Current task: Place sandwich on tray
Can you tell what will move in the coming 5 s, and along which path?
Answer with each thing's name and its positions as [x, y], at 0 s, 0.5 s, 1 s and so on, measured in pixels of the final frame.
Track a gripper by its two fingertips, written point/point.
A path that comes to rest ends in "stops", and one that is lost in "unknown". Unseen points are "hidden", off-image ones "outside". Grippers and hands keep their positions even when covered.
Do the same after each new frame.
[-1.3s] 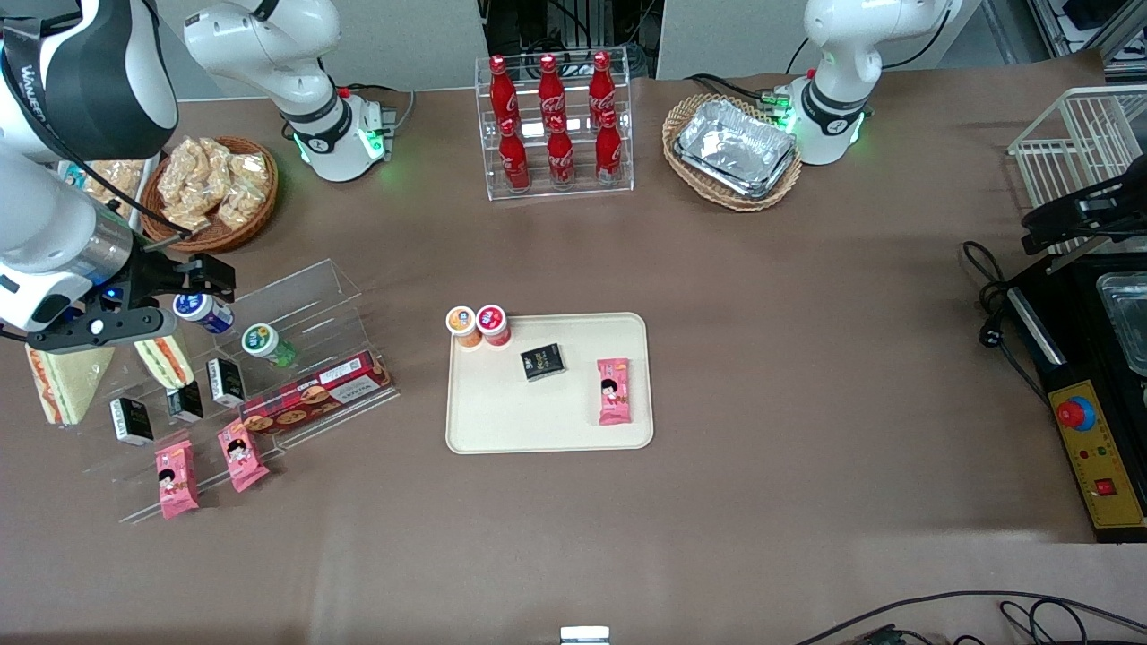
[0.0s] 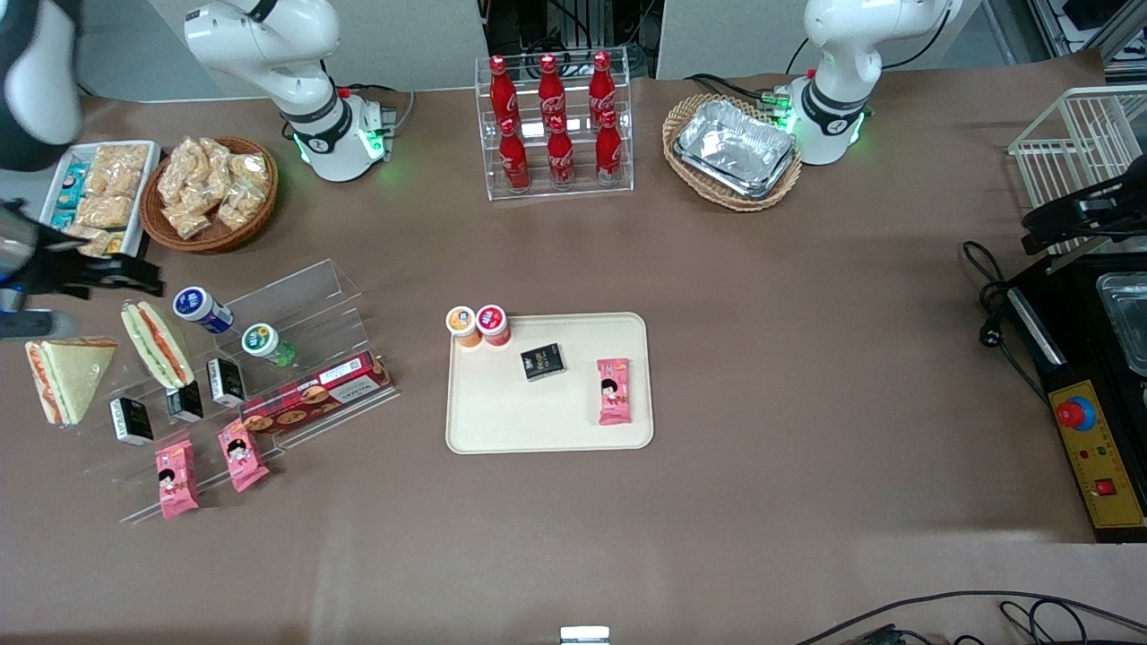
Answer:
wrapped triangular sandwich: [66, 378] [66, 378] [66, 378] [66, 378] [66, 378] [66, 378] [63, 379] [76, 384] [171, 387] [265, 390] [359, 392]
black robot gripper: [160, 272]/[163, 292] [70, 278]/[78, 296] [38, 292]/[46, 310] [50, 313]/[55, 330] [71, 332]/[73, 348] [87, 339]/[88, 357] [85, 342]/[86, 362] [84, 344]/[86, 367] [167, 351]/[164, 379] [251, 358]/[242, 392] [339, 365]/[326, 401]

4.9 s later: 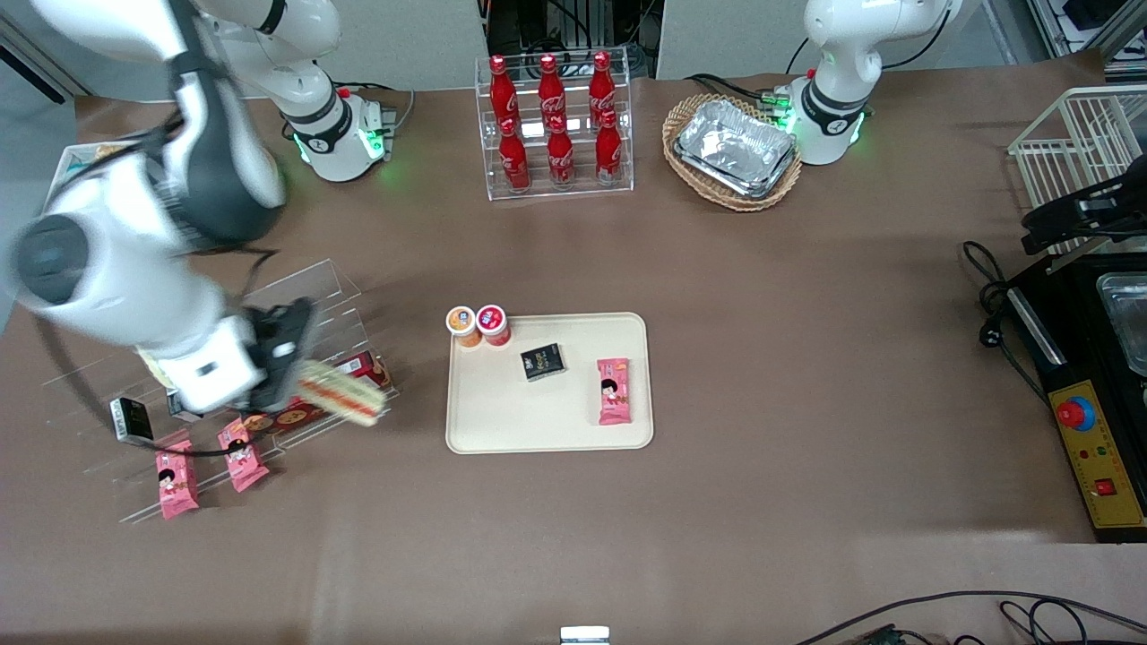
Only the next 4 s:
wrapped triangular sandwich: [339, 392] [429, 389] [496, 395] [514, 414] [515, 426] stops
black robot gripper: [315, 364]/[303, 401] [419, 369]/[406, 400] [499, 380]/[483, 406] [523, 400]/[505, 423] [526, 411]/[508, 433] [526, 416]/[502, 444] [496, 420]/[468, 456] [392, 374]/[371, 412] [284, 341]/[278, 367]

